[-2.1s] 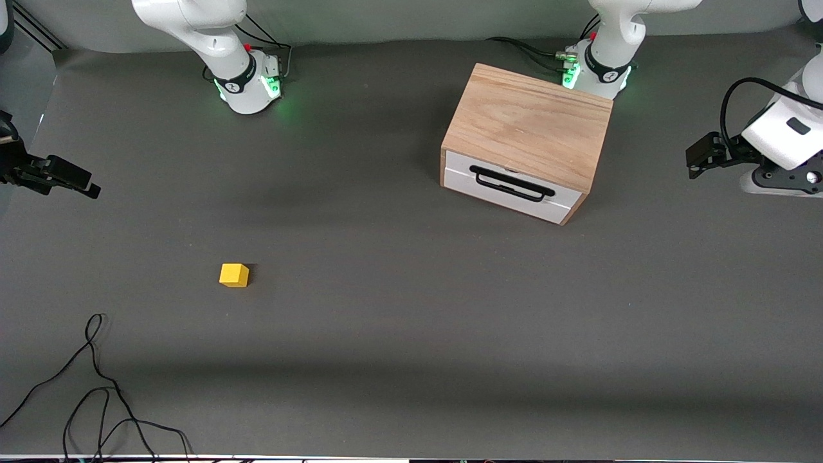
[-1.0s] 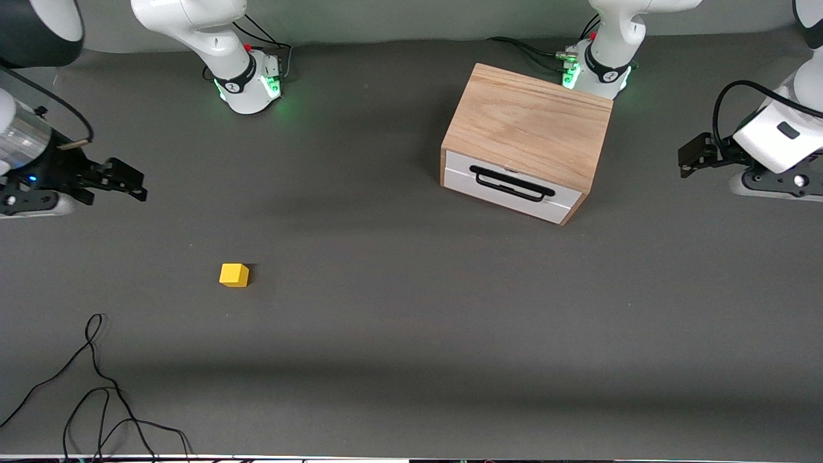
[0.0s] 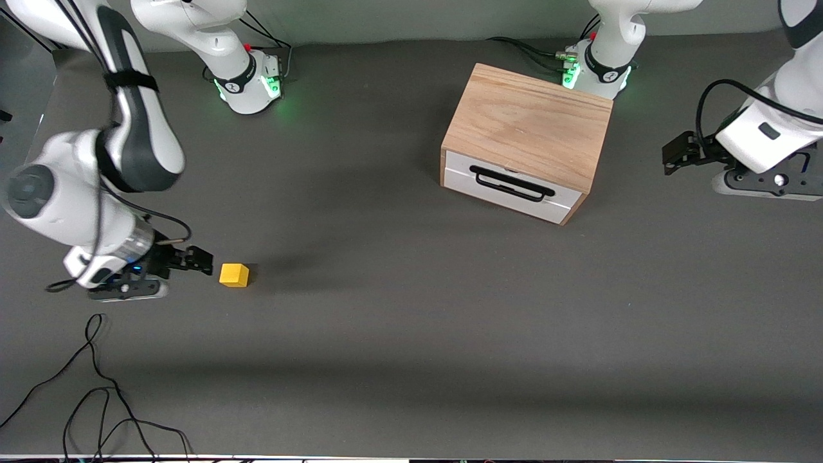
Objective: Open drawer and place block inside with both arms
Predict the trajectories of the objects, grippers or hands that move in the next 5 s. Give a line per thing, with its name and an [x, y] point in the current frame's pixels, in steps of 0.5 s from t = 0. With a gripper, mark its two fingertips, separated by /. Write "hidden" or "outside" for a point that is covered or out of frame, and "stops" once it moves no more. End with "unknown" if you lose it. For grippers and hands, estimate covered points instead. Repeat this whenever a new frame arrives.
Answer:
yellow block: [234, 275] [234, 275] [234, 275] [234, 275] [204, 260] [170, 243] [134, 219] [127, 205] [127, 195] stops
white-fronted wooden drawer with black handle: [518, 161] [518, 161] [518, 161] [518, 161] [517, 163] [516, 166] [513, 175] [510, 185] [508, 192] stops
robot's left gripper: [669, 170]/[725, 174] [599, 189]/[646, 172] [533, 220]/[561, 188] [496, 211]/[517, 178] [483, 212]/[502, 181] [478, 218]/[496, 187] [468, 237]/[488, 207] [467, 257]/[490, 228] [472, 258]/[496, 230] [481, 248]/[503, 218] [476, 257]/[498, 228]
robot's right gripper: [168, 274]/[208, 270] [206, 272]/[239, 270] [216, 273]/[247, 273] [221, 279]/[245, 279] [223, 283]/[241, 283] [178, 265]/[200, 264] [121, 225]/[147, 224] [110, 202]/[137, 201] [117, 201]/[143, 200] stops

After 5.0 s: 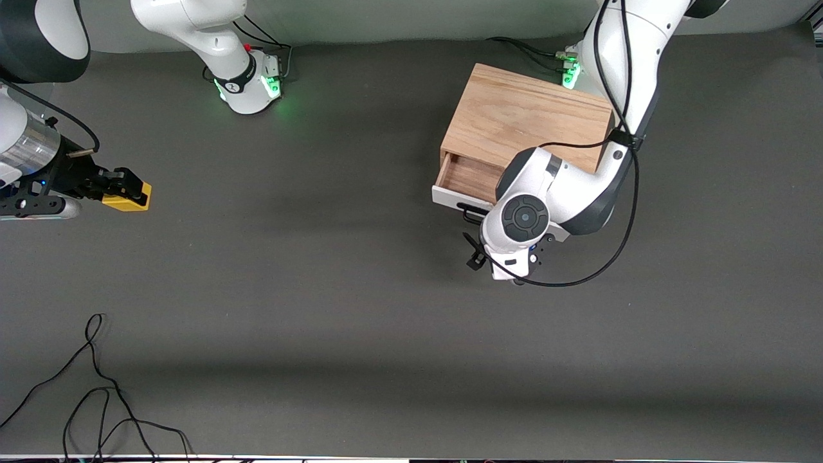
yellow block: [127, 195] [126, 195] [130, 194] [145, 190] [160, 186] [246, 168] [352, 158] [442, 171] [465, 174] hidden hidden
robot's left gripper: [476, 257]/[498, 228] [476, 268]/[500, 239] [483, 263]/[508, 232] [570, 190]/[614, 164] [669, 157]/[729, 150] [677, 186]/[736, 186] [676, 184]/[734, 184] [671, 174]/[728, 175] stops
robot's right gripper: [118, 202]/[143, 201] [115, 201]/[141, 201] [115, 201]/[141, 201] [116, 201]/[142, 201] [149, 192]/[175, 192] [230, 168]/[256, 170] [342, 156]/[367, 162] [436, 168]/[458, 177] [454, 176]/[474, 185] [456, 184]/[476, 192] [459, 192]/[479, 200]

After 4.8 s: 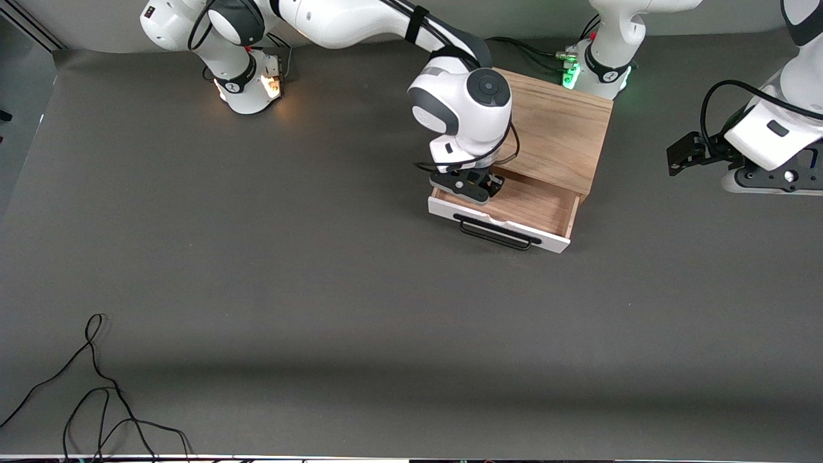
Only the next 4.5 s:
robot's right gripper: [458, 188]/[477, 197] [457, 191]/[482, 202] [455, 177]/[490, 192] [404, 153]/[445, 171] [264, 172]/[314, 185] [116, 181]/[166, 186] [62, 182]/[110, 186] [54, 185]/[102, 189] stops

